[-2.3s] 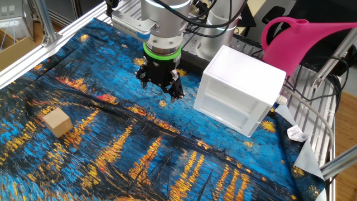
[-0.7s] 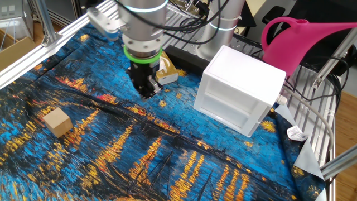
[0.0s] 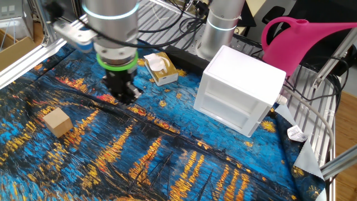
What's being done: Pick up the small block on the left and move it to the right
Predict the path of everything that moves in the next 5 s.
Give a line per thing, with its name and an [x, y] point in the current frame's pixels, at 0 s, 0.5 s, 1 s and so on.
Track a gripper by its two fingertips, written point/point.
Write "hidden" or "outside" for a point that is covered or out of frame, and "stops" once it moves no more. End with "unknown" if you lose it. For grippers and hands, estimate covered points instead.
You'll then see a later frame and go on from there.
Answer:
gripper: [124, 106]/[124, 106] [110, 109]/[110, 109] [107, 110]/[107, 110] stops

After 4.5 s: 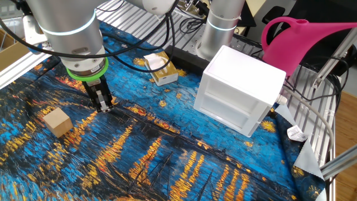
gripper: [106, 110]/[106, 110] [105, 108]/[105, 108] [88, 105]/[88, 105] [76, 104]/[76, 104] [60, 106]/[60, 106] [47, 110]/[47, 110] [50, 109]/[50, 109] [50, 112]/[46, 108] [55, 119]/[42, 105] [57, 125]/[38, 104] [57, 125]/[38, 106]

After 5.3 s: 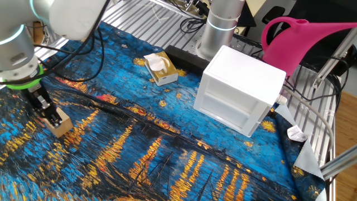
small wooden block: [58, 122] [58, 122] [58, 122] [58, 122] [58, 122] [58, 122] [58, 122] [58, 122] [57, 121] [56, 119] [53, 108]
gripper: [57, 126]/[39, 107] [63, 126]/[45, 107] [62, 127]/[44, 110] [63, 128]/[45, 111] [64, 130]/[46, 113] [65, 131]/[47, 115] [66, 131]/[49, 117] [63, 131]/[52, 121] [63, 130]/[53, 121] [61, 128]/[51, 119] [59, 117]/[49, 107]

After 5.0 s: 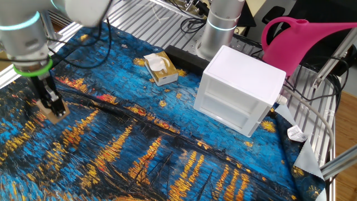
small wooden block: [53, 108] [55, 101] [58, 92] [65, 88] [83, 88] [101, 92] [102, 94] stops
gripper: [59, 117]/[49, 107] [58, 103]/[47, 92] [63, 98]/[52, 87] [74, 96]/[64, 84] [90, 97]/[82, 85] [105, 102]/[98, 88] [107, 104]/[100, 90] [107, 104]/[100, 90] stops

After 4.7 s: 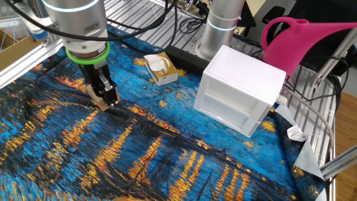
small wooden block: [103, 95] [104, 97] [108, 101] [114, 109] [119, 118] [123, 126] [123, 127] [123, 127] [123, 127] [123, 126] [127, 129]
gripper: [109, 103]/[98, 91] [109, 103]/[98, 91] [113, 110]/[102, 97] [120, 115]/[109, 102] [124, 127]/[115, 111] [127, 137]/[119, 120] [127, 136]/[119, 119] [127, 136]/[118, 119] [129, 136]/[117, 120] [130, 134]/[116, 121] [133, 137]/[119, 124]

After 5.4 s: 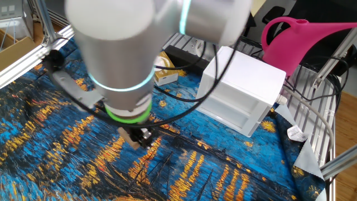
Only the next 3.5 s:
small wooden block: [134, 133] [148, 142] [157, 151] [160, 158] [164, 167] [170, 165] stops
gripper: [142, 142]/[129, 128] [155, 151]/[142, 135] [163, 162]/[153, 144] stops

